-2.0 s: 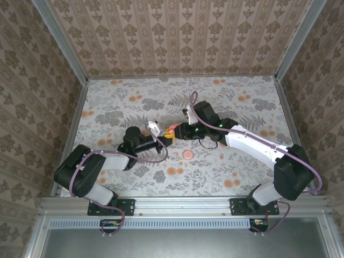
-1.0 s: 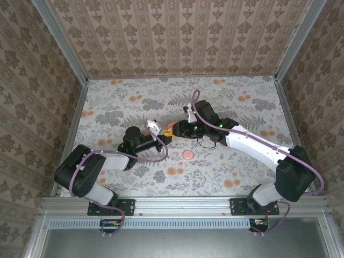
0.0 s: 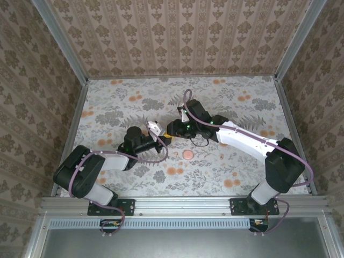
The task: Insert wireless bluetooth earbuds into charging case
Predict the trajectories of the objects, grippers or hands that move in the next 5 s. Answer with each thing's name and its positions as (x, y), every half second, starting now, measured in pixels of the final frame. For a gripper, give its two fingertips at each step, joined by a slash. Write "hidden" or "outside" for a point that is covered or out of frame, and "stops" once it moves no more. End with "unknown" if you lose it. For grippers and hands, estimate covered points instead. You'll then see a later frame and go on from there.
robot's left gripper: (174, 132)/(175, 134) (173, 133)/(175, 135) (174, 134)/(176, 136) (177, 137)/(178, 139) (177, 137)/(178, 139) (178, 136)/(179, 139) (178, 136)/(179, 139) (178, 137)/(178, 139) (178, 139)/(178, 141) (177, 137)/(178, 140) (175, 134)/(176, 137)
robot's right gripper: (167, 132)/(173, 133) (168, 134)/(173, 134) (170, 133)/(174, 133) (174, 134)/(177, 133) (176, 137)/(178, 135) (176, 136)/(178, 134) (175, 138)/(177, 135) (175, 138)/(175, 136) (176, 139)/(176, 138) (175, 140)/(176, 137) (175, 136)/(177, 130)

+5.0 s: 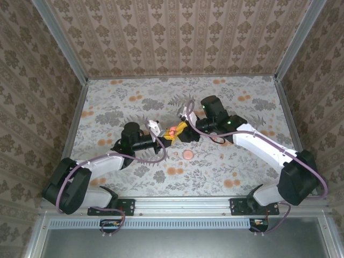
robot's right gripper: (175, 136)/(176, 130) (177, 140)/(178, 131) (176, 139)/(177, 132) (175, 139)/(175, 134) (174, 140)/(174, 138) (176, 141)/(175, 137) (176, 138)/(176, 133) (178, 128)/(182, 123) (174, 129)/(181, 130) (170, 131)/(176, 133) (167, 132)/(173, 133)

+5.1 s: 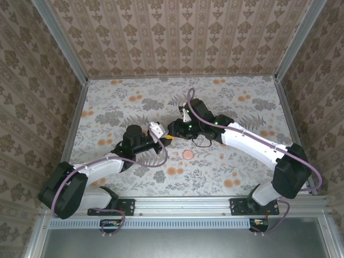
robot's left gripper: (173, 132)/(175, 135) (173, 132)/(175, 135) (173, 132)/(175, 135) (173, 133)/(175, 135) (174, 134)/(176, 137) (175, 136)/(177, 138) (176, 136)/(177, 139) (176, 135)/(177, 138) (177, 136)/(178, 139) stops
robot's right gripper: (167, 133)/(173, 134) (169, 134)/(172, 135) (168, 134)/(172, 134) (169, 134)/(173, 134) (173, 134)/(176, 134) (176, 133)/(179, 133) (175, 135)/(179, 134) (176, 134)/(178, 134) (182, 131)/(184, 129) (182, 131)/(184, 128) (178, 131)/(179, 127)

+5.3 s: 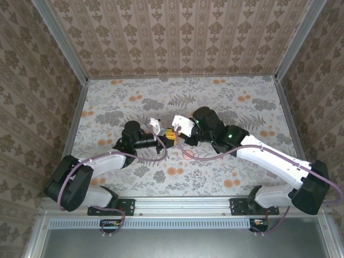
robot's left gripper: (179, 134)/(180, 137) (179, 134)/(180, 137) (179, 134)/(180, 136) (179, 134)/(180, 136) (179, 133)/(180, 136) (178, 134)/(179, 137) (177, 134)/(178, 137) (176, 133)/(177, 137) (176, 134)/(177, 137) (173, 133)/(174, 135) (170, 134)/(172, 136)
robot's right gripper: (177, 131)/(179, 128) (177, 130)/(178, 127) (176, 132)/(177, 129) (175, 134)/(177, 129) (175, 136)/(177, 129) (174, 138)/(177, 128) (173, 142)/(176, 130) (177, 147)/(178, 134) (193, 132)/(200, 123) (203, 139)/(209, 137) (203, 135)/(210, 133)

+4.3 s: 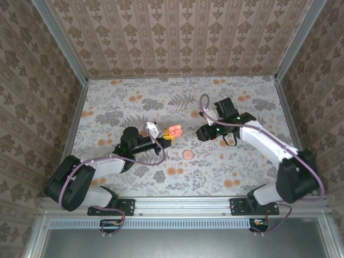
pink charging case: (175, 131) (173, 131) (171, 131) (170, 132) (169, 133) (169, 133) stops
pink earbud: (173, 133) (171, 133) (169, 134) (168, 134) (168, 135) stops
robot's left gripper: (174, 133)/(175, 136) (171, 134)/(173, 136) (169, 133)/(171, 136) (168, 135)/(170, 137) (168, 135)/(170, 138) (168, 135)/(170, 137) stops
robot's right gripper: (198, 136)/(203, 132) (204, 135)/(211, 133) (205, 137)/(212, 135) (207, 140)/(215, 138) (210, 135)/(218, 133) (208, 139)/(216, 137) (209, 142)/(216, 140) (210, 147)/(217, 146) (213, 142)/(219, 140) (213, 143)/(217, 142) (214, 143)/(216, 142)

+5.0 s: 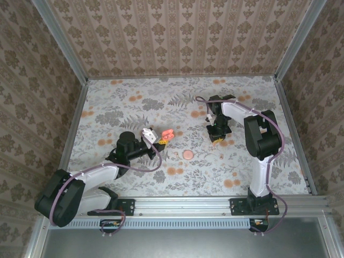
pink charging case: (168, 135) (172, 136) (178, 131) (181, 127) (181, 124) (181, 124) (179, 121) stops
pink earbud: (166, 137) (170, 138) (176, 133) (178, 129) (178, 126) (178, 126) (177, 124) (176, 121) stops
pink earbud: (214, 144) hidden hidden hidden hidden hidden hidden hidden hidden (182, 119) (183, 119)
robot's left gripper: (166, 137)/(168, 140) (169, 139)/(171, 141) (178, 134)/(179, 136) (180, 130)/(182, 132) (181, 127)/(182, 129) (181, 127)/(182, 129) (180, 124)/(182, 126) stops
robot's right gripper: (214, 143)/(216, 142) (210, 133)/(211, 132) (198, 127)/(199, 127) (192, 121)/(192, 121) (188, 119)/(189, 118) (187, 117)/(188, 117) (186, 117)/(187, 117) (184, 119)/(185, 119) (180, 122)/(186, 119) (185, 115)/(192, 112) (190, 119)/(192, 119)

